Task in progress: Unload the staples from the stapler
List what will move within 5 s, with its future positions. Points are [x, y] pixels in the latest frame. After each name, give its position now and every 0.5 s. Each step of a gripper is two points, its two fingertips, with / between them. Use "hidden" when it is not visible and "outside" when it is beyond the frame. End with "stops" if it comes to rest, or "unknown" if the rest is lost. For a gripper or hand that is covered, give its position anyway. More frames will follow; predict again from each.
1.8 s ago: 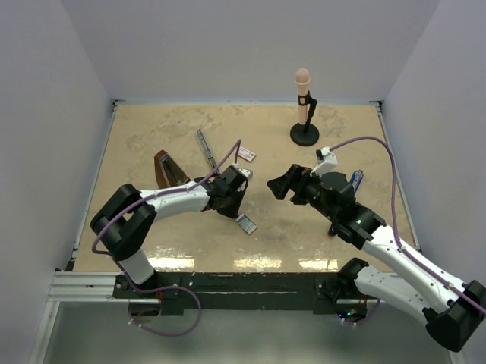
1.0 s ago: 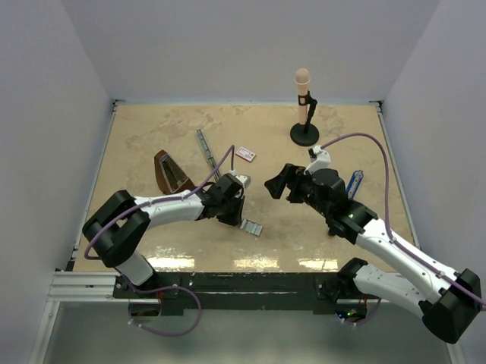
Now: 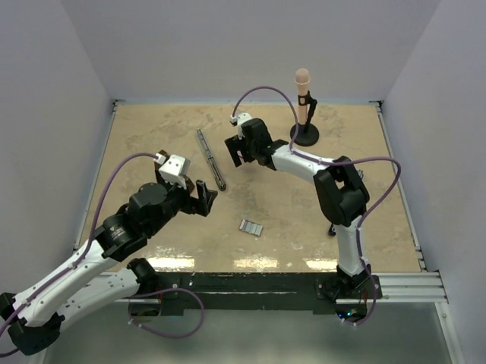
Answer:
white and red staple box: [246, 154] [246, 154] [246, 154] hidden hidden hidden hidden hidden [219, 221] stops
robot's left gripper: [190, 181]/[216, 191] [177, 179]/[205, 186] [176, 178]/[204, 185] [174, 178]/[202, 184] [173, 178]/[202, 184] [171, 184]/[199, 187] [169, 192]/[194, 191] [181, 208]/[205, 204] [191, 214]/[214, 211] [186, 205]/[204, 198] [185, 207]/[201, 201]
robot's right gripper: [236, 157]/[255, 147] [242, 156]/[258, 145] [240, 158]/[254, 147] [241, 157]/[251, 148] [245, 159]/[253, 152] [245, 170]/[252, 164] [211, 216]/[217, 207] [219, 225]/[231, 209] [237, 231]/[249, 217] [243, 234]/[257, 219] [243, 232]/[256, 219]

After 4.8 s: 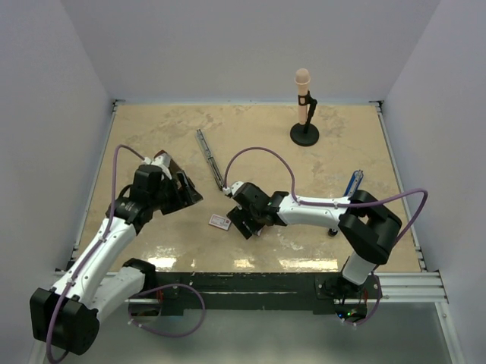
robot's left gripper: [183, 204]/[201, 197] [188, 211]/[203, 206] [193, 216]/[206, 212] [195, 217]/[207, 213] [197, 220]/[207, 216] [198, 221]/[207, 217] [198, 218]/[207, 215] [196, 211]/[204, 208] [195, 215]/[203, 211] [195, 218]/[203, 214] [195, 221]/[203, 217]
robot's right gripper: [244, 232]/[258, 218] [244, 233]/[256, 222] [245, 235]/[255, 225] [242, 234]/[250, 227] [237, 236]/[244, 229] [236, 233]/[242, 226] [236, 232]/[243, 225] [236, 230]/[243, 224] [239, 225]/[247, 219] [239, 222]/[247, 216] [230, 228]/[237, 221]

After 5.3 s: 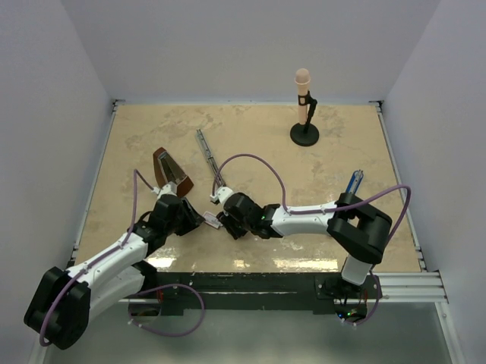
robot's left gripper: [195, 223]/[203, 219] [196, 219]/[203, 216] [197, 214]/[205, 212] [200, 213]/[206, 212] [201, 214]/[207, 212] stops

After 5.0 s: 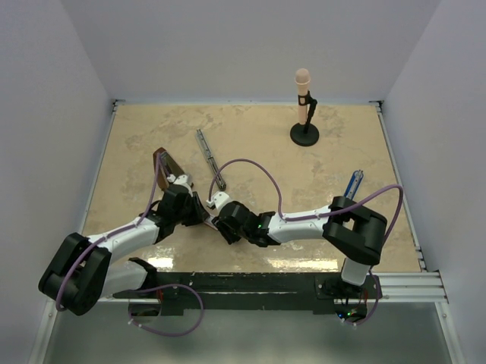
white and red staple box: [212, 221] [212, 222] [215, 225] [218, 228] [220, 230] [220, 231] stops
robot's left gripper: [204, 215]/[208, 214] [204, 216]/[208, 215] [206, 220]/[211, 219] [208, 227]/[212, 225] [210, 228]/[214, 227] [211, 229]/[214, 228] [211, 230]/[215, 229] stops
robot's right gripper: [223, 233]/[230, 226] [223, 233]/[230, 226] [232, 237]/[242, 226] [251, 222]/[260, 220] [248, 228]/[254, 227] [247, 228]/[253, 228] [247, 231]/[252, 230] [246, 230]/[248, 230] [245, 230]/[246, 230] [241, 231]/[242, 231] [236, 232]/[237, 232]

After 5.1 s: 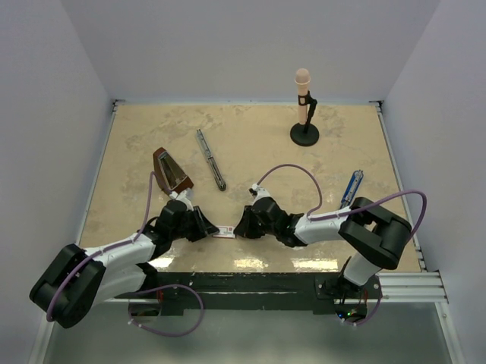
robot's left gripper: [215, 231]/[218, 229] [215, 231]/[219, 229] [207, 226]/[222, 221] [210, 226]/[235, 227] [212, 229]/[237, 233] [211, 228]/[236, 233] [214, 230]/[235, 234] [215, 230]/[234, 234] [218, 217]/[244, 221] [182, 167]/[205, 165] [172, 187]/[191, 185]
robot's right gripper: [234, 232]/[235, 232] [233, 232]/[235, 231] [232, 225]/[249, 224] [254, 213]/[276, 213] [265, 213]/[287, 214] [265, 213]/[287, 214] [265, 213]/[288, 214] [265, 213]/[287, 214] [264, 214]/[287, 214] [260, 199]/[283, 198] [262, 198]/[285, 198]

